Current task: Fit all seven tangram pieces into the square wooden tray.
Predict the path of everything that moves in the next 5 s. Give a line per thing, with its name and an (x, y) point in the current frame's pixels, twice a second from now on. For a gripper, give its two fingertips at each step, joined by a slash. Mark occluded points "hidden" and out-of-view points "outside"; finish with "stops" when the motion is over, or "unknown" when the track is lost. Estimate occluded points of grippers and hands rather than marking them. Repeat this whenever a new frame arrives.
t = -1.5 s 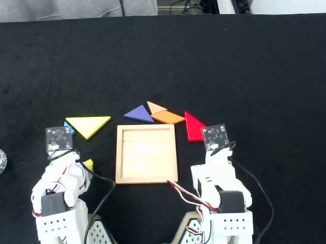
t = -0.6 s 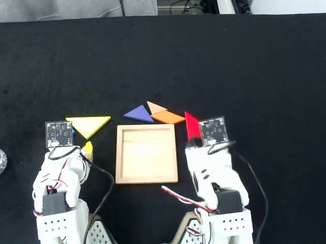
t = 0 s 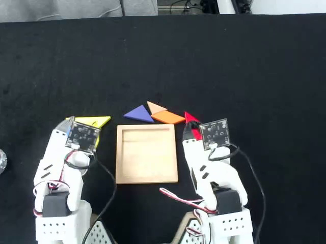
large yellow triangle: (88, 125) (88, 125) (88, 125) (88, 125) (88, 123) (88, 121) (88, 119) (89, 114) stops
left gripper: (73, 117)/(95, 123) (77, 111)/(91, 127) (81, 105)/(87, 132) (83, 109)/(86, 138) (85, 114)/(88, 138) (86, 113)/(89, 137) (86, 112)/(89, 136) (84, 107)/(84, 124) (82, 103)/(82, 116) (81, 101)/(81, 108) (81, 115)/(81, 125)
right gripper: (192, 122)/(210, 125) (194, 123)/(208, 125) (196, 123)/(207, 125) (197, 124)/(205, 125) stops

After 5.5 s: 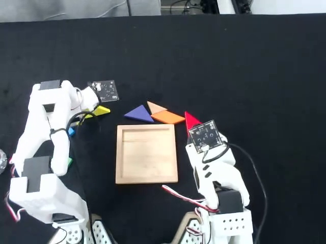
large yellow triangle: (89, 109) (88, 106) (87, 105) (87, 105) (87, 105) (90, 107) (94, 109) stops
left gripper: (78, 118)/(77, 126) (76, 104)/(76, 111) (73, 99)/(75, 105) (67, 104)/(69, 110) (73, 105)/(76, 111) (80, 109)/(84, 115) (84, 115)/(87, 122) (81, 103)/(91, 109) (83, 107)/(101, 111) (88, 108)/(112, 111) (82, 107)/(108, 109)

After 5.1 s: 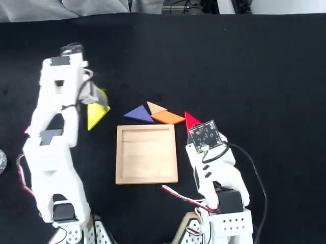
large yellow triangle: (95, 110) (95, 110) (95, 110) (95, 110) (93, 111) (94, 113) (105, 126) (124, 148) (131, 153) (134, 152) (134, 152)
left gripper: (80, 107)/(107, 108) (82, 109)/(110, 110) (84, 109)/(117, 109) (85, 109)/(114, 110) (85, 110)/(110, 111) (85, 112)/(111, 115) (96, 125)/(125, 128) (115, 147)/(144, 150) (122, 153)/(150, 155) (113, 150)/(154, 149) (87, 145)/(131, 142)
right gripper: (196, 126)/(203, 126) (196, 126)/(203, 126) (196, 126)/(203, 126) (196, 126)/(203, 126) (196, 126)/(203, 126) (196, 126)/(203, 126) (196, 126)/(203, 126) (195, 126)/(203, 126) (195, 127)/(202, 126) (195, 127)/(202, 126) (187, 129)/(194, 127)

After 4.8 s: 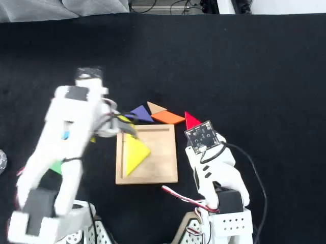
large yellow triangle: (134, 152) (134, 152) (134, 152) (134, 152) (134, 152) (123, 155) stops
square wooden tray: (147, 154) (147, 154) (147, 154) (147, 154) (147, 154) (140, 156) stops
left gripper: (94, 142)/(138, 138) (74, 150)/(117, 148) (53, 159)/(97, 159) (56, 164)/(98, 165) stops
right gripper: (195, 127)/(202, 126) (172, 133)/(178, 130) (149, 139)/(154, 134) (149, 152)/(154, 147) (149, 156)/(155, 151) (137, 159)/(142, 155) (149, 138)/(154, 133) (193, 131)/(200, 128) (195, 138)/(202, 134) (196, 141)/(203, 136) (197, 145)/(203, 139)

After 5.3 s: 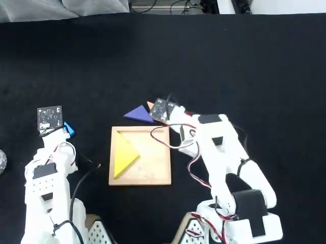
right gripper: (197, 146)/(203, 140) (197, 146)/(203, 140) (193, 151)/(199, 144) (177, 165)/(183, 157) (175, 167)/(181, 159) (182, 158)/(189, 150) (188, 149)/(197, 142) (194, 142)/(203, 135) (196, 141)/(206, 133) (200, 141)/(211, 134) (201, 142)/(211, 134)

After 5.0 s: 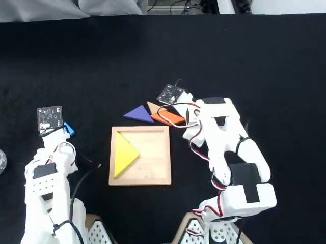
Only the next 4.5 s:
large red triangle: hidden hidden (215, 136) (223, 141) (224, 141) (224, 141) hidden (224, 141) (224, 141) (206, 130)
orange parallelogram: (168, 118) (168, 118) (165, 118) (160, 118) stops
right gripper: (201, 142)/(211, 134) (203, 141)/(214, 133) (206, 139)/(218, 132) (217, 141)/(228, 133) (233, 150)/(243, 143) (234, 159)/(242, 153) (222, 158)/(230, 150) (224, 150)/(233, 143) (241, 145)/(249, 139) (223, 137)/(231, 131)

